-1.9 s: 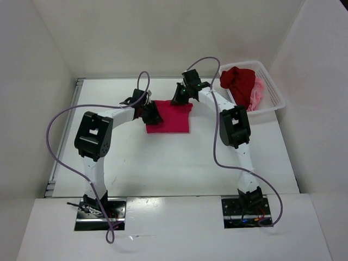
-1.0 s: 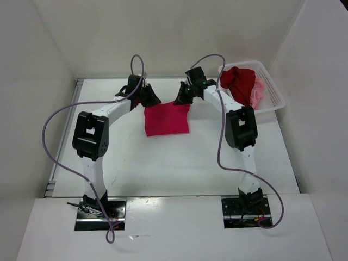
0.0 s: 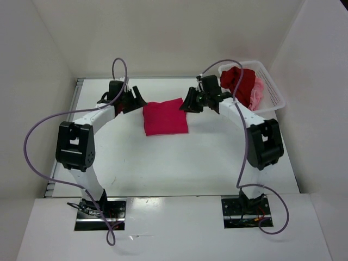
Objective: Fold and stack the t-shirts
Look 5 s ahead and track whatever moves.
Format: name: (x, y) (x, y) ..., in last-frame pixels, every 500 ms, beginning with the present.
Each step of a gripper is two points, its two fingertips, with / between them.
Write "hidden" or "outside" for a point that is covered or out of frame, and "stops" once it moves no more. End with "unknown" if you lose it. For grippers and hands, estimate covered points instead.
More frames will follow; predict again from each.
folded magenta t-shirt: (165, 117) (142, 106) (119, 95) (98, 92) (90, 94) stops
robot's left gripper: (136, 108)/(146, 104) (149, 117)/(154, 115) (143, 95)/(143, 95) (82, 95)/(85, 90) (84, 115)/(92, 102) (143, 129)/(151, 124) (154, 133)/(154, 133) (145, 135)/(152, 130) (140, 136)/(147, 133) stops
robot's right gripper: (180, 109)/(184, 111) (188, 119)/(192, 120) (188, 120)/(192, 122) (186, 123)/(191, 125) (188, 121)/(191, 122) (175, 122)/(175, 122) (173, 111)/(173, 111) (231, 58)/(239, 64) (239, 71)/(248, 76) (242, 70)/(242, 70) (235, 63)/(244, 67)

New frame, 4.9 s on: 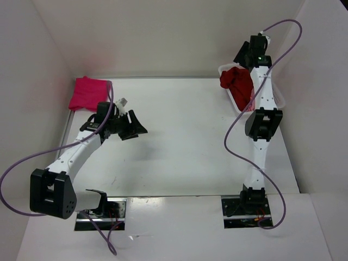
dark red t-shirt: (239, 84) (239, 87) (239, 77) (225, 61) (174, 125) (172, 120) (179, 131) (179, 131) (180, 132) (142, 107) (129, 117)
robot's left gripper: (138, 135)/(147, 131) (137, 138)/(146, 134) (137, 132)/(146, 128) (128, 122)/(136, 116) (120, 114)/(127, 107) (115, 110)/(123, 102) (141, 125)/(148, 120) (143, 126)/(149, 122) (150, 121)/(150, 121) (114, 67)/(114, 67) (141, 42)/(141, 42)
robot's right gripper: (237, 61)/(246, 66) (234, 71)/(234, 72) (242, 53)/(242, 53) (243, 13)/(243, 13) (185, 45)/(185, 45) (179, 77)/(179, 77) (200, 121)/(202, 122) (195, 128)/(196, 129) (180, 137)/(183, 137) (171, 113)/(176, 112) (173, 116)/(178, 115)

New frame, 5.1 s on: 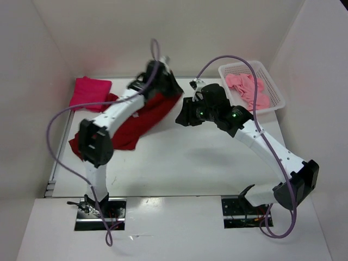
dark red t-shirt: (127, 122) (139, 123) (139, 123) (143, 124) (150, 125) (157, 127) (164, 130) (170, 132) stops
robot's left gripper: (183, 91)/(183, 91) (137, 104)/(148, 97) (116, 150)/(126, 139) (111, 150)/(120, 138) (114, 137)/(123, 127) (111, 129)/(120, 121) (107, 123)/(116, 115) (135, 129)/(135, 129) (117, 129)/(128, 122) (108, 131)/(119, 123) (111, 131)/(121, 123)
robot's right gripper: (176, 120)/(182, 119) (182, 128)/(182, 128) (175, 118)/(186, 118) (166, 112)/(173, 112) (184, 125)/(184, 125) (196, 123)/(196, 123) (162, 96)/(162, 96) (135, 97)/(141, 96) (133, 110)/(140, 108) (128, 117)/(137, 115) (147, 107)/(152, 106)

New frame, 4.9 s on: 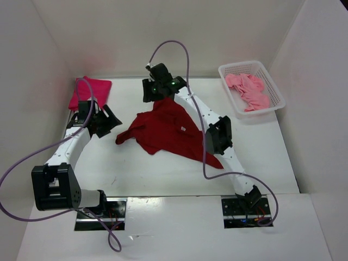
dark red t-shirt: (170, 133) (170, 133) (170, 133) (172, 133) (177, 132) (183, 133) (187, 134) (173, 113) (153, 79) (165, 95) (174, 112)
robot's left gripper: (110, 131)/(121, 123) (112, 133)/(122, 125) (112, 132)/(122, 125) (110, 132)/(120, 125) (108, 115)/(118, 107) (135, 123)/(145, 118) (146, 118)/(156, 112) (157, 111)/(157, 111) (88, 41)/(88, 41) (129, 90)/(134, 87) (122, 121)/(128, 119)
robot's right gripper: (143, 102)/(150, 101) (144, 121)/(150, 121) (140, 126)/(146, 126) (140, 124)/(140, 124) (190, 103)/(190, 103) (225, 122)/(225, 122) (239, 126)/(239, 126) (232, 118)/(232, 118) (237, 42)/(237, 42) (224, 97)/(224, 97) (223, 98)/(223, 98)

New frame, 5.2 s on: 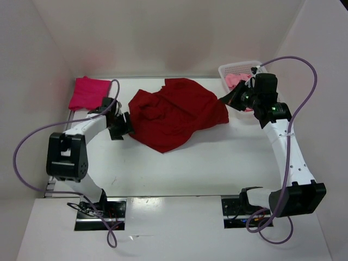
dark red t-shirt: (174, 112) (175, 113) (172, 116) (170, 117) (170, 118) (170, 118) (170, 115) (173, 98) (179, 83) (171, 112) (167, 131)
robot's left gripper: (124, 138)/(135, 133) (136, 134)/(136, 134) (130, 116)/(130, 116) (130, 117)/(142, 113) (112, 142)/(114, 141) (114, 141)/(117, 138) (117, 136)/(117, 136) (93, 72)/(93, 72) (48, 12)/(48, 12) (62, 28)/(62, 28) (99, 82)/(99, 82)
robot's right gripper: (221, 99)/(221, 99) (219, 103)/(219, 103) (218, 107)/(218, 107) (220, 110)/(220, 110) (220, 113)/(220, 113) (219, 114)/(219, 114) (219, 114)/(219, 114) (241, 67)/(241, 67) (303, 10)/(303, 10) outside (202, 61)/(202, 61)

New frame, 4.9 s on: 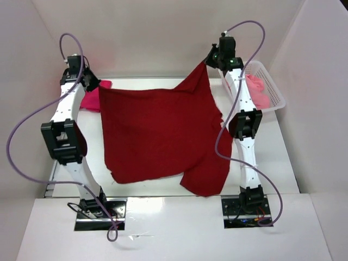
dark red t-shirt: (167, 133) (162, 121) (158, 112) (158, 112) (158, 112) (158, 112) (157, 112) (157, 111) (157, 111) (158, 114) (160, 115)
robot's left gripper: (98, 84)/(98, 84) (92, 70)/(105, 61) (98, 108)/(98, 108) (101, 136)/(105, 132) (101, 139)/(106, 133) (101, 140)/(107, 133) (101, 141)/(106, 136) (97, 152)/(99, 149) (101, 149)/(102, 147) (103, 143)/(103, 143) (94, 132)/(94, 132)
robot's right gripper: (203, 60)/(203, 60) (200, 45)/(206, 48) (199, 105)/(200, 106) (199, 155)/(204, 158) (196, 166)/(200, 169) (195, 162)/(195, 162) (211, 142)/(211, 142) (215, 149)/(215, 149) (213, 150)/(213, 150) (214, 153)/(214, 153) (219, 138)/(219, 138)

